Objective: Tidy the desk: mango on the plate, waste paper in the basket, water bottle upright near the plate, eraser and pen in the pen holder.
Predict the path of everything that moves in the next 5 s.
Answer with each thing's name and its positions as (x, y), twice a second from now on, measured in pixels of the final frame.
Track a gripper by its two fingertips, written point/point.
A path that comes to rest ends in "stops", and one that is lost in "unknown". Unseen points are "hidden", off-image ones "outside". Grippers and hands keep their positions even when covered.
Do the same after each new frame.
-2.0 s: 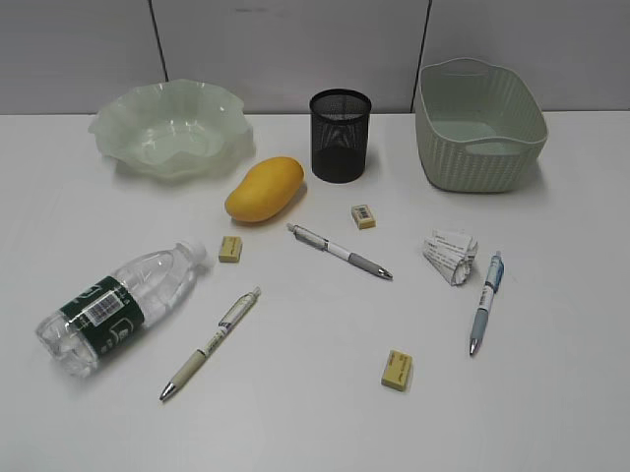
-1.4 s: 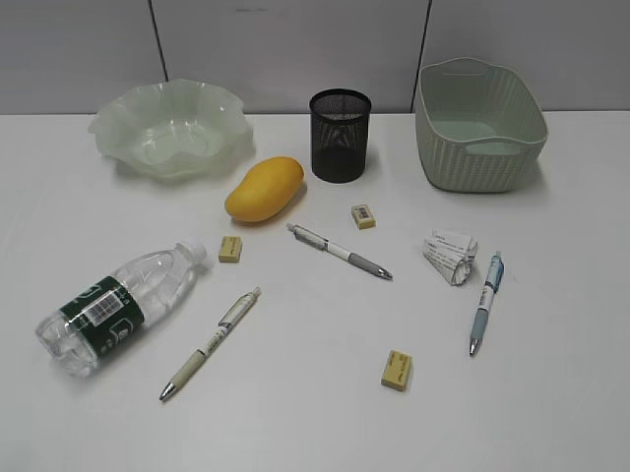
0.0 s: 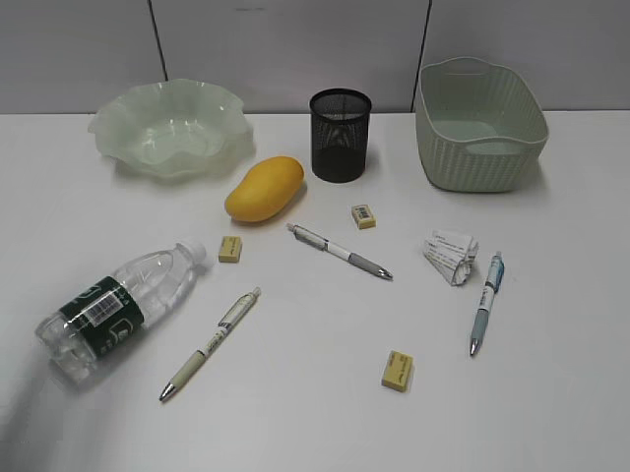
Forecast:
yellow mango: (264, 189) (264, 189) (264, 189) (264, 189) (264, 189) (261, 178) (199, 69) (152, 75) (167, 126) (168, 131) (167, 132)
robot's left gripper: outside (123, 136)/(171, 153) (212, 157)/(251, 172) (227, 170)/(269, 187) (244, 191)/(283, 206) (243, 182)/(277, 195) (164, 61)/(205, 73) (133, 85)/(173, 88) (137, 96)/(183, 97) (112, 74)/(157, 77) (67, 108)/(116, 107)

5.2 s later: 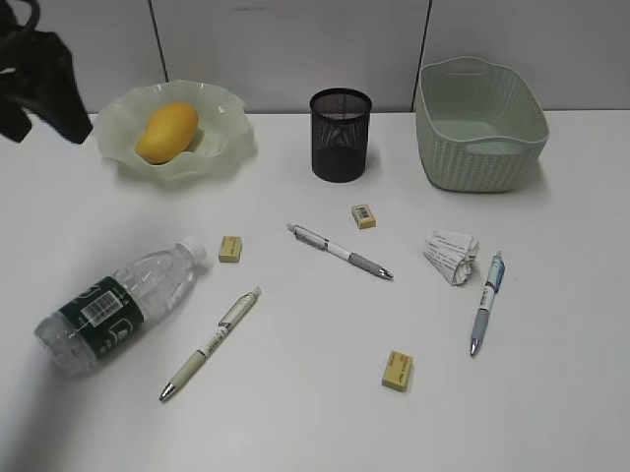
crumpled white paper: (451, 256) (451, 256) (451, 256) (451, 256) (453, 256) (459, 221) (468, 163) (480, 104) (491, 71) (445, 128) (443, 130)
robot's left gripper: (25, 130)/(79, 131) outside/(1, 221) outside outside stops
robot's right gripper: outside outside (558, 191)/(616, 180) (450, 228)/(497, 214) (438, 250)/(487, 233) (436, 256)/(462, 249) (446, 255)/(470, 247) (477, 69)/(504, 62) (475, 75)/(498, 71) (468, 65)/(517, 58) outside

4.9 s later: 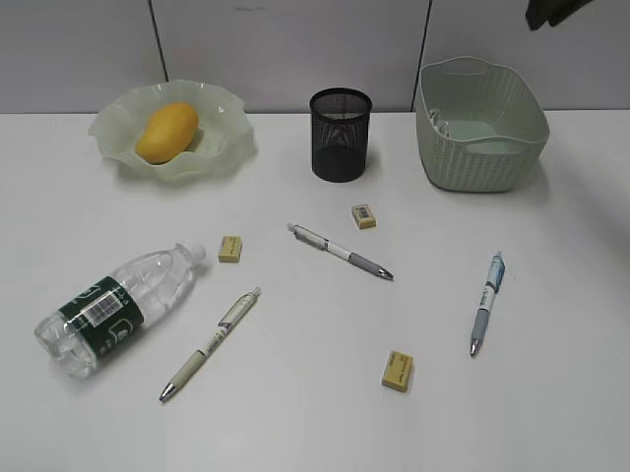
clear water bottle with green label: (121, 307) (121, 307) (121, 307) (121, 307) (121, 307) (121, 307) (119, 308) (118, 269) (98, 190) (41, 133) (57, 165)
robot's left gripper: outside outside outside outside (54, 247)/(98, 288) (103, 266)/(140, 306) (113, 291)/(145, 331) (110, 283)/(136, 310) (104, 170)/(146, 183) (21, 123)/(74, 128) (44, 156)/(92, 154)
robot's right gripper: (532, 21)/(550, 19) outside outside outside stops

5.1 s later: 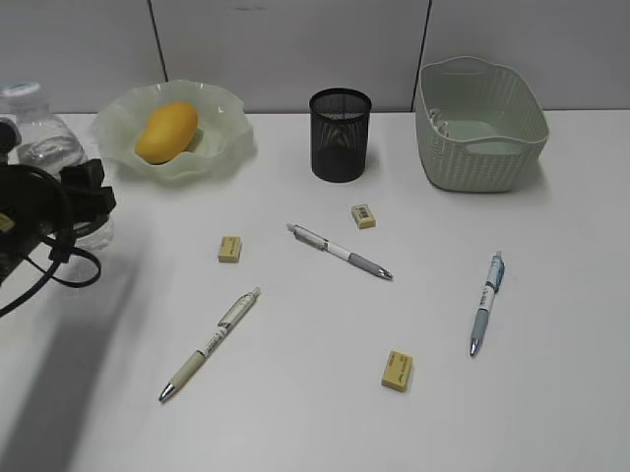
clear water bottle with green label: (61, 172) (81, 181) (87, 186) stops
robot's left gripper: (48, 168)/(96, 165) (73, 180)/(116, 177) (73, 181)/(128, 179) (54, 202)/(114, 200) (32, 223)/(96, 225) outside/(29, 271) outside outside stops
robot's right gripper: outside outside outside outside outside outside outside outside outside (548, 243)/(610, 255) (447, 260)/(489, 273)

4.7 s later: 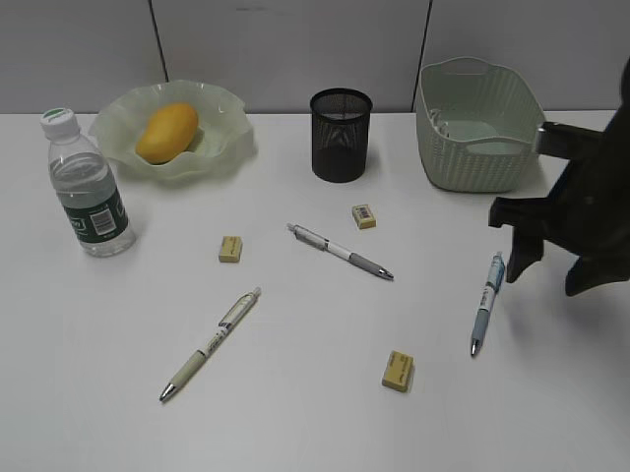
blue and white pen: (486, 303) (486, 303) (486, 303) (486, 303) (484, 303) (486, 294) (436, 70) (375, 12) (352, 46) (337, 98) (333, 126)
robot's right gripper: (518, 273)/(573, 286) (456, 267)/(494, 277) (466, 286)/(504, 297) (481, 282)/(517, 295) (477, 296)/(495, 303) (482, 283)/(493, 286) (435, 45)/(445, 48) outside (342, 45)/(350, 44) (329, 72)/(363, 68) (373, 85)/(416, 76)

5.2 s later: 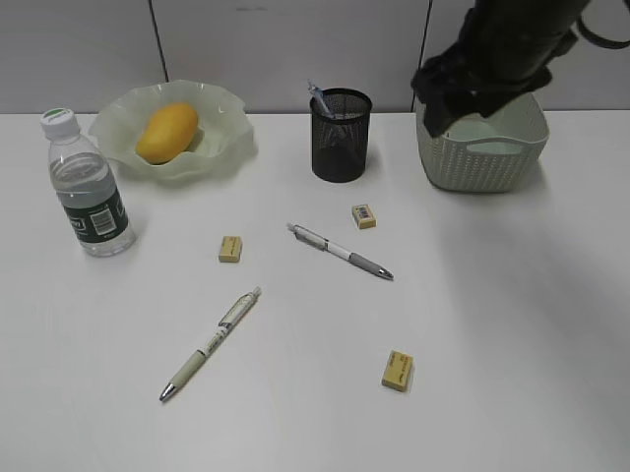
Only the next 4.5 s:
robot's left gripper: outside outside (3, 222)/(47, 236) (123, 270)/(160, 297) (170, 316)/(204, 339) (195, 316)/(227, 342) (205, 328)/(226, 345) (208, 337)/(215, 342) (265, 168)/(273, 172) outside
robot's right gripper: (430, 125)/(476, 109) (540, 145)/(594, 121) outside outside stops

